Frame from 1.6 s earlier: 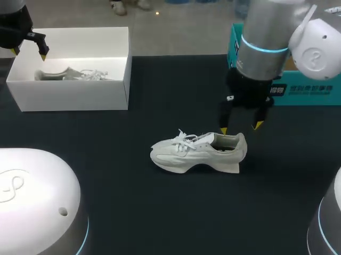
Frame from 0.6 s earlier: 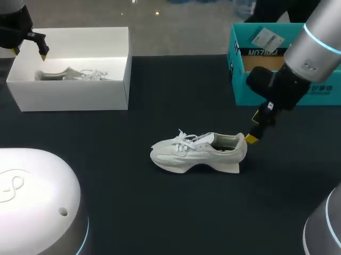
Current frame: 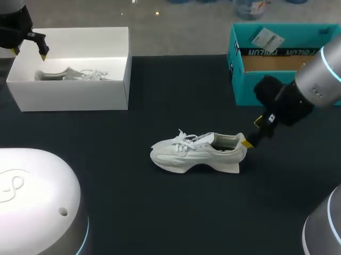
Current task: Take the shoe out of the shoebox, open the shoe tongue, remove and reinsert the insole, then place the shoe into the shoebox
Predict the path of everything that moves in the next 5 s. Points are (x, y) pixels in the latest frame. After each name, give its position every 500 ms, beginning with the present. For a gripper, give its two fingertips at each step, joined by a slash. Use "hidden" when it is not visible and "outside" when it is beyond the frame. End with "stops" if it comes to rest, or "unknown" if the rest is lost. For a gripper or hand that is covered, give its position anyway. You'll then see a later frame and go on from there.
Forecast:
robot's right gripper: (245, 145)/(256, 126) (247, 147)/(258, 128) (272, 153)/(271, 130) (285, 157)/(279, 133) (283, 162)/(280, 136) (287, 171)/(284, 144) (283, 172)/(281, 147) (283, 171)/(281, 146) (278, 177)/(276, 152) (262, 170)/(261, 145) (249, 165)/(248, 141)

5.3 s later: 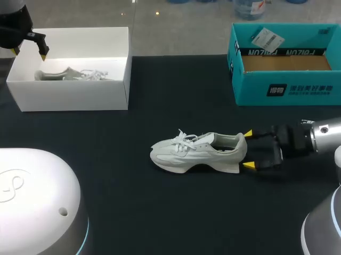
robot's left gripper: (44, 59)/(19, 54) (44, 59)/(19, 54) (44, 59)/(19, 54) (44, 59)/(19, 54) (44, 59)/(19, 54) (44, 59)/(19, 54) (63, 64)/(38, 59) (82, 76)/(54, 73) (77, 73)/(48, 74) (110, 94)/(85, 104) (119, 97)/(104, 112)
robot's right gripper: (244, 164)/(243, 140) (240, 169)/(240, 145) (239, 171)/(238, 148) (236, 169)/(236, 145) (232, 169)/(230, 147) stops

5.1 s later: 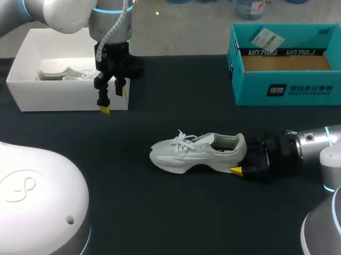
robot's left gripper: (118, 96)/(106, 112) (116, 92)/(118, 108) (134, 107)/(151, 123) (131, 111)/(157, 123) (134, 110)/(163, 117) (166, 118)/(195, 124) (188, 130)/(216, 137) (191, 140)/(218, 148) (194, 140)/(208, 144) (182, 133)/(183, 133) (181, 127)/(193, 130)

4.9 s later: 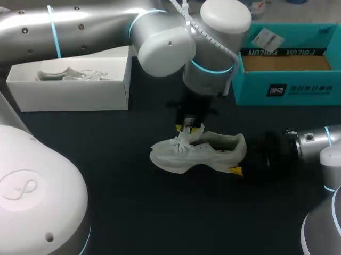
robot's left gripper: (181, 129)/(189, 130) (186, 124)/(200, 128) (180, 125)/(181, 126) (170, 133)/(171, 133) (168, 118)/(189, 128) (169, 111)/(187, 134) (188, 113)/(194, 141) (194, 117)/(190, 141) (205, 127)/(202, 142) (216, 143)/(216, 143) (215, 146)/(215, 146)

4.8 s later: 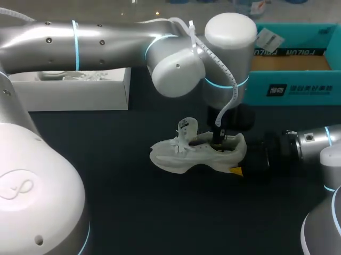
robot's left gripper: (217, 144)/(217, 144) (211, 153)/(211, 153) (211, 155)/(211, 156) (213, 151)/(211, 159) (214, 156)/(213, 160) (214, 157)/(213, 158) (216, 150)/(216, 151) (210, 143)/(210, 143) (212, 145)/(212, 146) (218, 149)/(216, 157) (216, 146)/(213, 160)

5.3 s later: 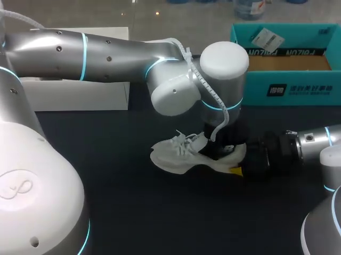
black and blue insole: (202, 152) (202, 153) (203, 151) (204, 148) (205, 142) (215, 147) (225, 144) (225, 144) (226, 140) (230, 120) (227, 70)
robot's left gripper: (217, 145)/(214, 159) (217, 153)/(215, 160) (215, 156)/(215, 157) (214, 143)/(213, 144) (211, 136)/(211, 136) (223, 145)/(223, 145) (234, 143)/(233, 144) (228, 137)/(228, 150) (233, 139)/(233, 146) (242, 112)/(242, 113) (237, 55)/(238, 56)

